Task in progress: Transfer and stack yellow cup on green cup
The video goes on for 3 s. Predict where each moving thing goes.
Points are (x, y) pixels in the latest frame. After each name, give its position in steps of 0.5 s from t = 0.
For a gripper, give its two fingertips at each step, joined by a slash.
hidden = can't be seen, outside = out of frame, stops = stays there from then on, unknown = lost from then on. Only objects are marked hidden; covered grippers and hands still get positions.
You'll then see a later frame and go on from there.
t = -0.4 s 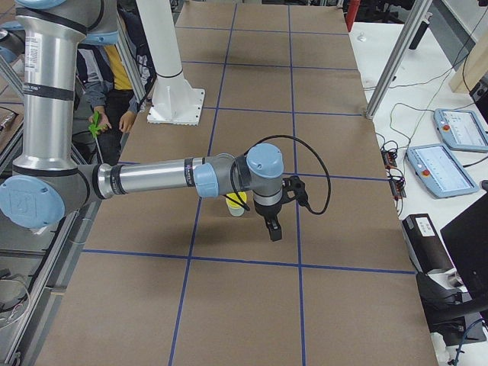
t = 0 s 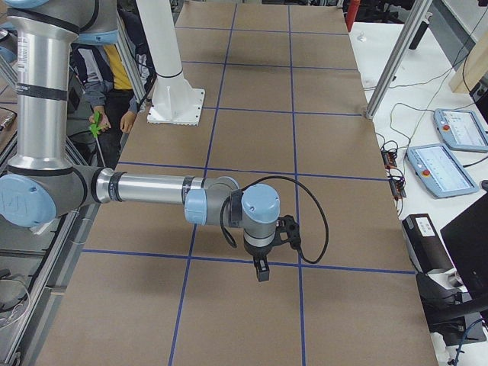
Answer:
robot's right gripper: (254, 247)/(260, 275) (240, 263)/(244, 292) (244, 256)/(249, 284) (249, 244)/(254, 272) stops

